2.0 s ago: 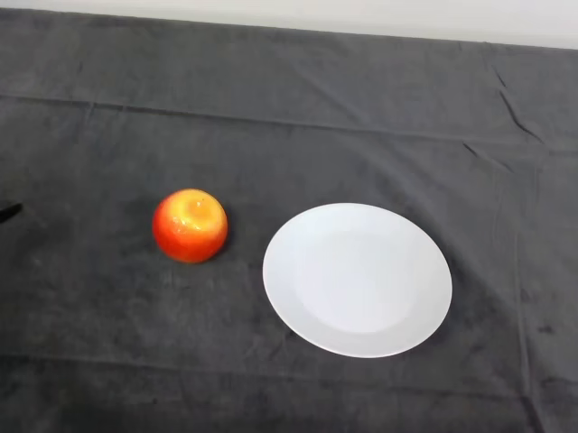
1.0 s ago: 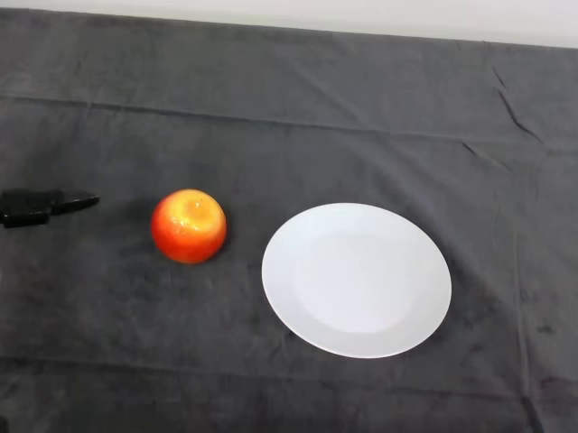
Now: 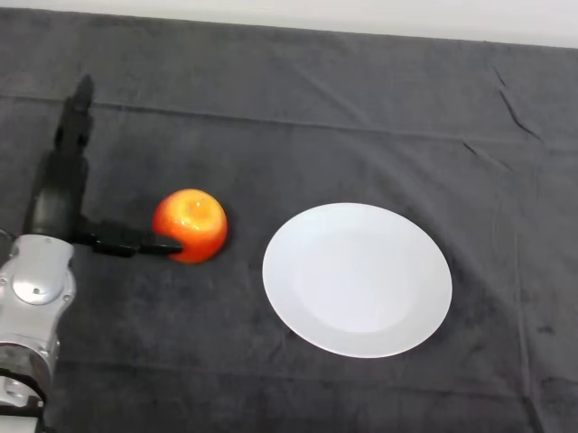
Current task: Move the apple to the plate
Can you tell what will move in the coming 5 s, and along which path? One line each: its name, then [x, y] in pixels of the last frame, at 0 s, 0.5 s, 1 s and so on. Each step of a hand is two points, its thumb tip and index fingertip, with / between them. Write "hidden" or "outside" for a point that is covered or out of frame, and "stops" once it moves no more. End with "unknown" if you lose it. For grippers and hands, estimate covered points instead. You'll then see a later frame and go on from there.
red and yellow apple: [190, 226] [190, 226] [190, 226] [190, 226] [195, 231] [214, 223] [266, 170] [309, 192] [346, 234] [352, 269] [363, 253]
black robot hand: [181, 248]/[88, 77] [204, 270]/[143, 93] [221, 290]/[176, 111] [221, 302]/[185, 133] [226, 272]/[225, 189] [244, 266]/[247, 184] [289, 221]/[308, 126] [326, 244]/[356, 153] [358, 286]/[397, 199] [359, 320]/[402, 239] [364, 322]/[411, 201]

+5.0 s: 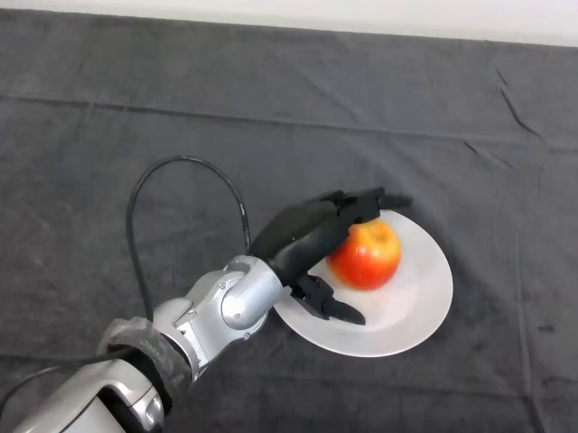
red and yellow apple: [363, 253] [360, 258] [358, 262] stops
black robot hand: [364, 322]/[411, 201] [350, 330]/[396, 159] [326, 294]/[349, 108] [291, 255]/[282, 60] [243, 213]/[199, 6] [195, 179]/[102, 0] [119, 156]/[0, 0] [31, 148]/[0, 0] outside outside outside

